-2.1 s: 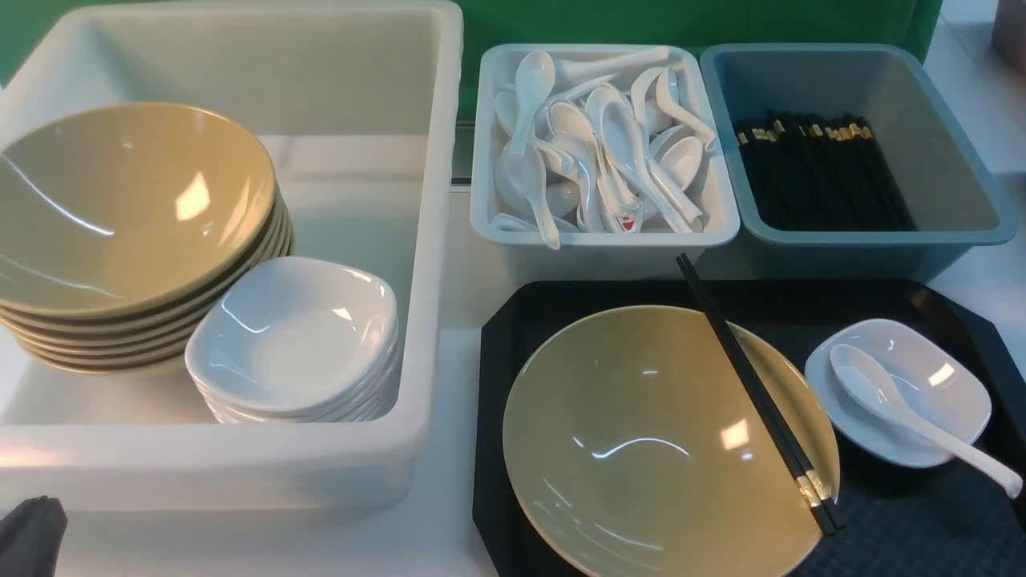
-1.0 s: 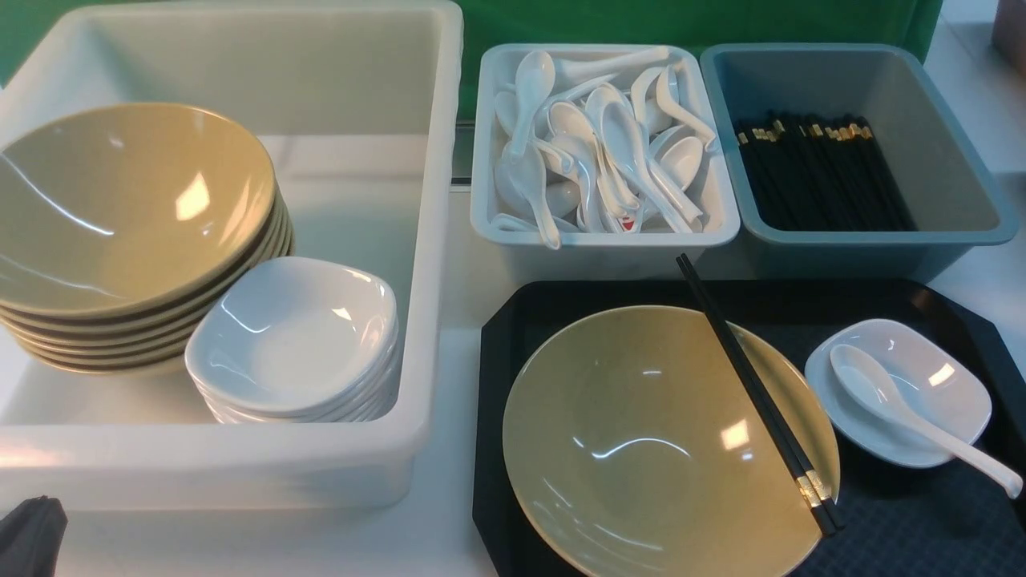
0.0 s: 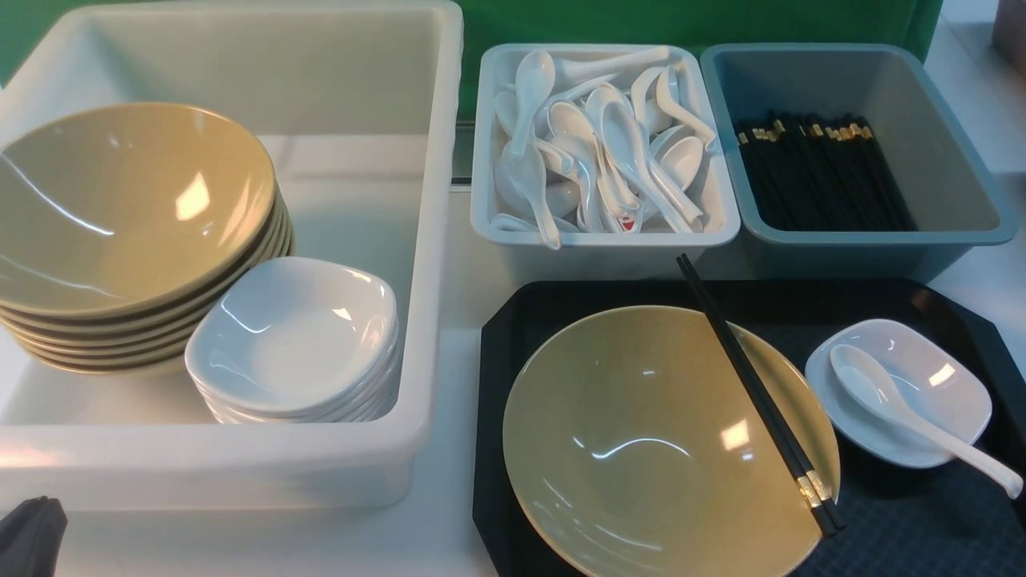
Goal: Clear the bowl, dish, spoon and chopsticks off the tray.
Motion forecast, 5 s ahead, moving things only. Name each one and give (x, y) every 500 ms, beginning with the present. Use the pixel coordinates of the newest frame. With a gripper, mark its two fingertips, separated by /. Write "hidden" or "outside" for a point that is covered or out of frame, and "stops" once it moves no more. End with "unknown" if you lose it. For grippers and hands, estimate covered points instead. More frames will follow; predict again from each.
black chopsticks with gold bands: (757, 396) (757, 396) (757, 396) (757, 396) (757, 396) (757, 395) (757, 394) (757, 393) (769, 369) (875, 48) (847, 101)
robot's left gripper: (51, 519)/(51, 519) (51, 519)/(51, 519) (82, 479)/(82, 479) (92, 462)/(92, 462) (76, 381)/(76, 381) (249, 504)/(249, 504) (383, 553)/(383, 553) (369, 529)/(369, 529) (368, 523)/(368, 523) (380, 507)/(380, 507) (408, 533)/(408, 533)
robot's right gripper: outside outside outside outside outside (916, 391)/(919, 387) (752, 412)/(796, 379) (725, 420)/(774, 386) (754, 384)/(769, 374) (846, 47)/(863, 43) (834, 71)/(877, 70)

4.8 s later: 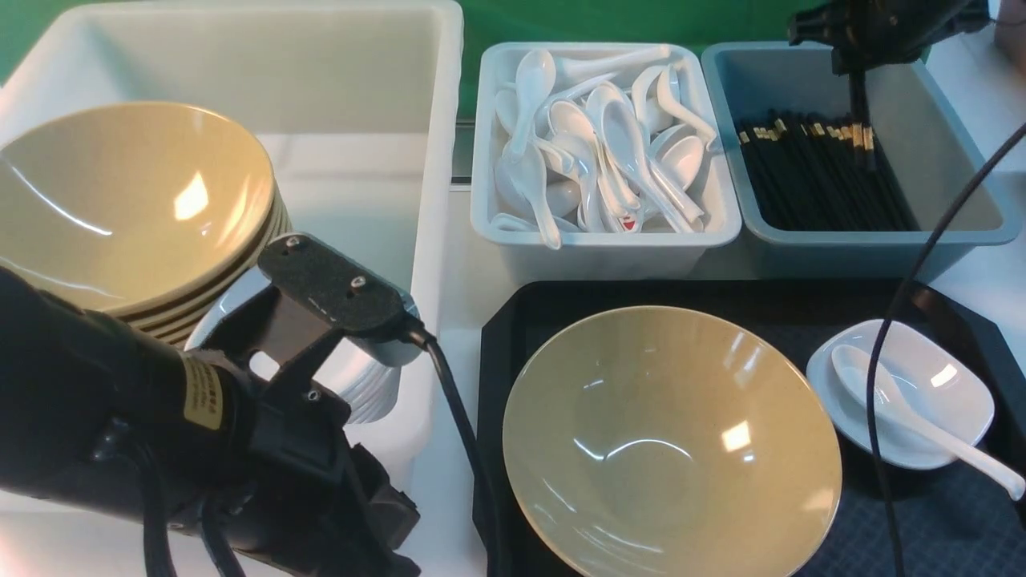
black chopsticks with gold bands: (856, 72) (833, 144) (830, 154) stops
white soup spoon: (914, 415) (914, 415) (914, 415) (887, 316) (861, 218) (748, 92) (634, 127) (566, 147) hidden hidden (566, 147)
large tan bowl: (670, 446) (670, 446) (670, 446) (670, 446) (670, 446) (670, 446) (670, 446) (670, 446) (670, 446) (688, 449) (377, 168)
robot's left gripper: (399, 522)/(399, 522) (445, 451)/(445, 451) (568, 334)/(568, 334) (560, 398)/(560, 398) (524, 436)/(524, 436) (383, 347)/(383, 347) (391, 377)/(391, 377) (503, 311)/(547, 346) (537, 318)/(586, 368) (578, 361)/(585, 366) (215, 77)/(218, 77)
robot's right gripper: (837, 64)/(855, 63) (844, 74)/(904, 64) (942, 291)/(1007, 271) (900, 421)/(954, 400) (899, 402)/(925, 392) (672, 30)/(700, 22) (622, 45)/(683, 33) (798, 90)/(851, 67) outside outside (792, 230)/(802, 214)

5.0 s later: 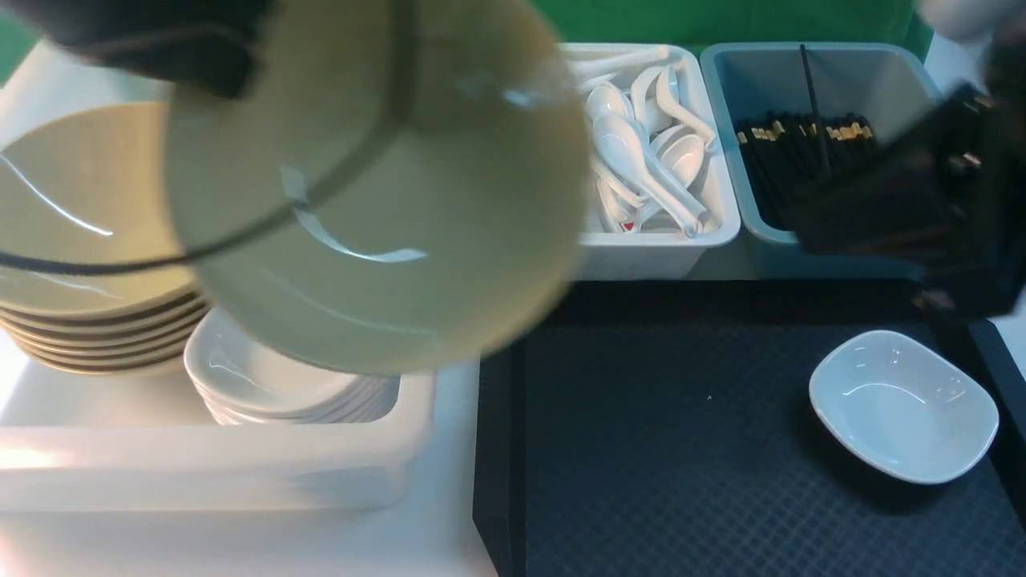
large tan bowl: (377, 168) (219, 177) (98, 189) (115, 196) stops
small white dish: (904, 407) (904, 407) (904, 407) (904, 407) (904, 407) (904, 407) (906, 410) (787, 255) (362, 196) (317, 266) (289, 329)
robot's left gripper: (215, 77)/(218, 77) outside outside outside (445, 164)/(514, 188) (763, 331)/(824, 365) (827, 386)/(846, 397) (742, 176)/(744, 178) (291, 166)/(293, 166) (221, 273)/(223, 273) (183, 297)/(248, 307)
robot's right gripper: (792, 230)/(802, 214) (440, 265)/(442, 259) (474, 289)/(476, 282) (565, 238)/(568, 231) (840, 246)/(845, 241) outside outside outside (633, 245)/(638, 235) (477, 355)/(481, 343) (504, 362)/(508, 349)

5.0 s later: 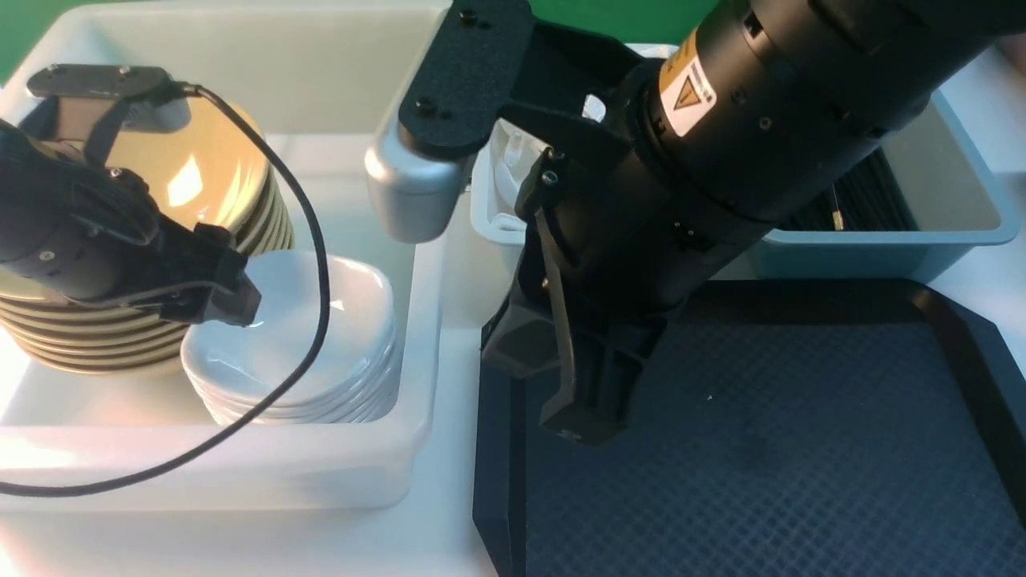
robot's left gripper: (183, 297)/(248, 307) outside/(46, 268) outside outside outside outside outside outside outside (8, 436)/(8, 436) (68, 504)/(69, 504)
robot's right gripper: (504, 362)/(508, 349) (616, 284)/(621, 270) (831, 315)/(838, 297) (908, 331)/(915, 311) (908, 334)/(916, 312) outside outside outside stops

